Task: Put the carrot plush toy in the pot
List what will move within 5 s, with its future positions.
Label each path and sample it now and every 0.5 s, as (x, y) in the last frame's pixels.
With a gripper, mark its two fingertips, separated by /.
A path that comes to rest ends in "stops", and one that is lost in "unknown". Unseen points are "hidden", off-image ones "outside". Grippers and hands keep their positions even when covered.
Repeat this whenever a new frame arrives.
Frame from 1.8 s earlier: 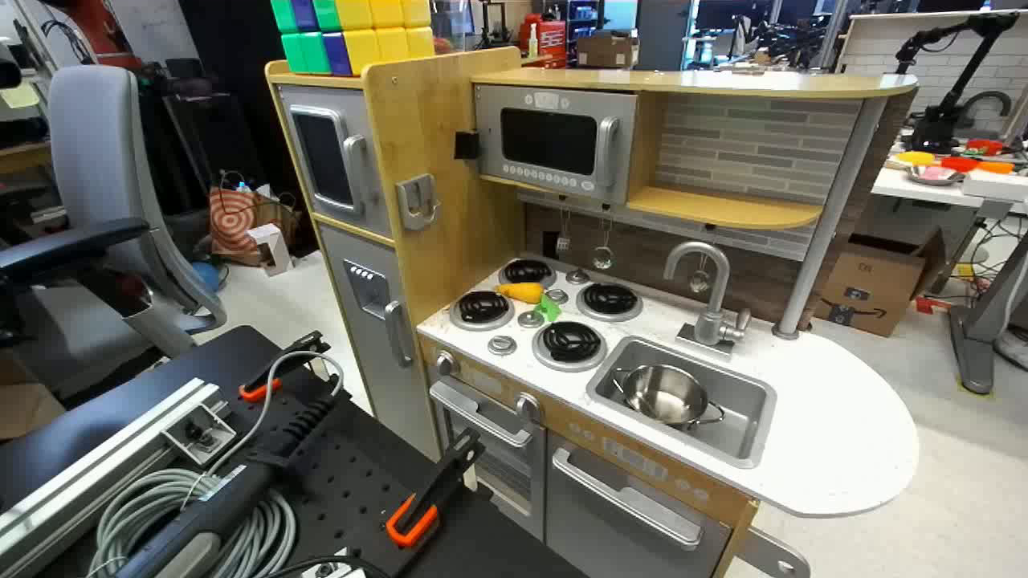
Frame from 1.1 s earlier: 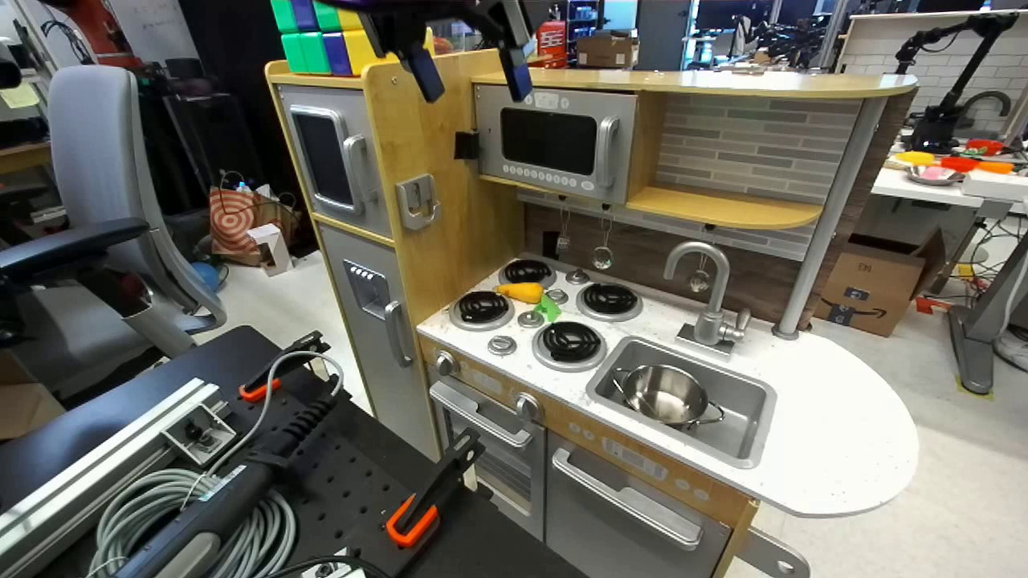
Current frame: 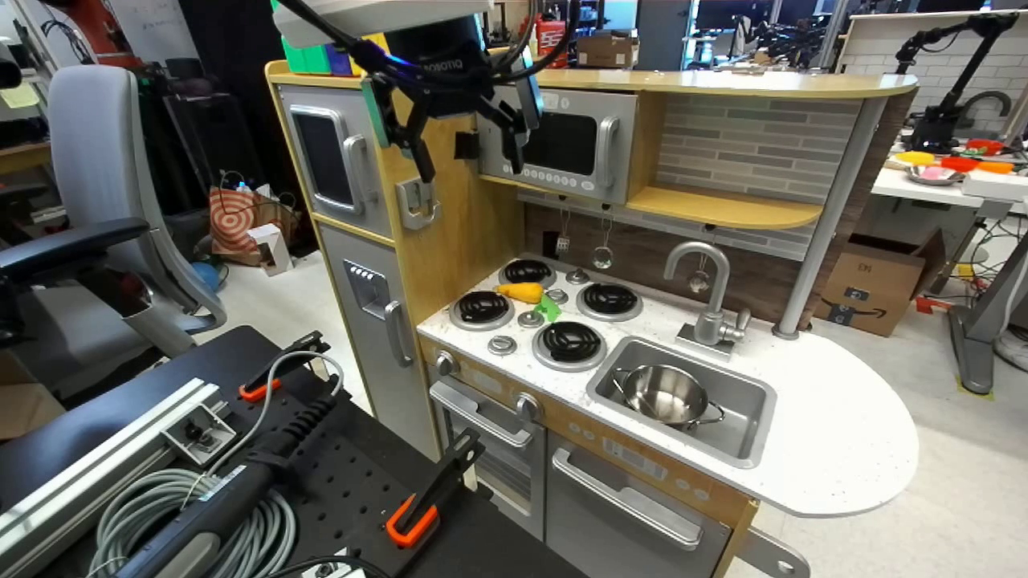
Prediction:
gripper: (517, 169)/(435, 179) (524, 174)/(439, 199) (503, 165)/(420, 198) (526, 146)/(456, 189) (474, 137)/(416, 170) (505, 145)/(448, 174) (509, 165)/(452, 193) (545, 255)/(498, 285) (557, 257)/(524, 293) (568, 250)/(537, 286) (561, 260)/(530, 295)

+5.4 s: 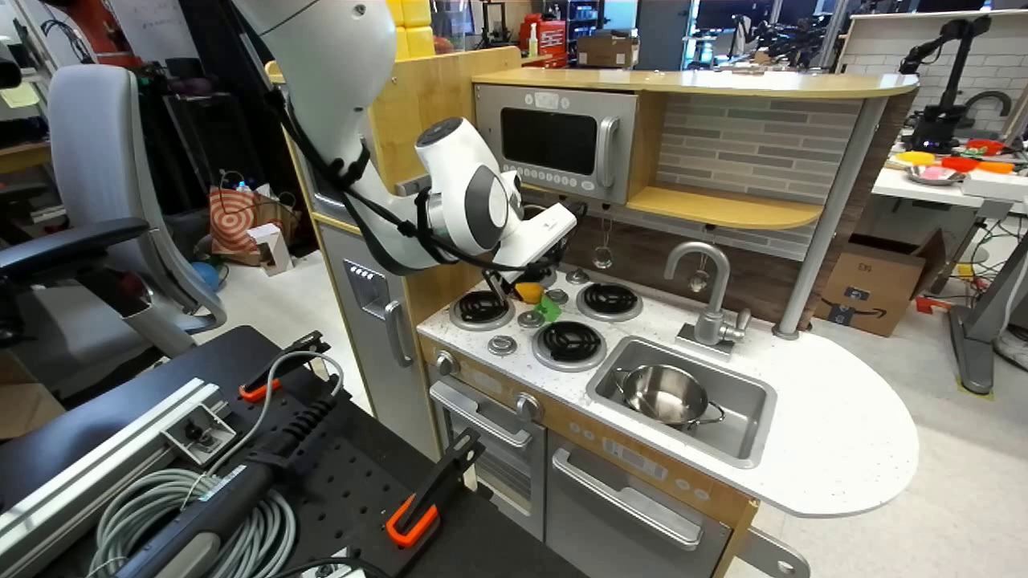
carrot plush toy: (530, 297) (530, 297) (532, 299) (532, 297) (537, 293) (543, 288) (580, 309) (620, 333) (660, 356) (664, 370) (667, 370)
gripper: (553, 265)/(521, 296) (551, 271)/(519, 300) (549, 284)/(519, 313) (550, 275)/(522, 304) (545, 280)/(528, 297) (549, 287)/(545, 290) (602, 304)/(598, 306) (637, 331)/(632, 332) (665, 347)/(659, 347) (671, 360)/(665, 359) (677, 354)/(671, 353)

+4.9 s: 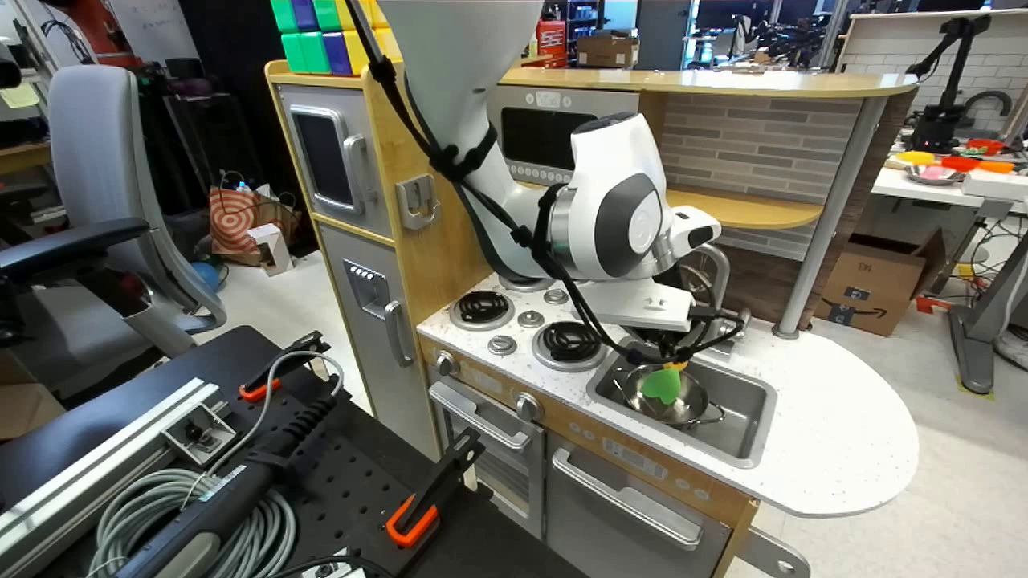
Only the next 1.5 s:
gripper: (675, 359)/(670, 358) (681, 345)/(674, 344) (699, 333)/(659, 328) (681, 310)/(624, 304)

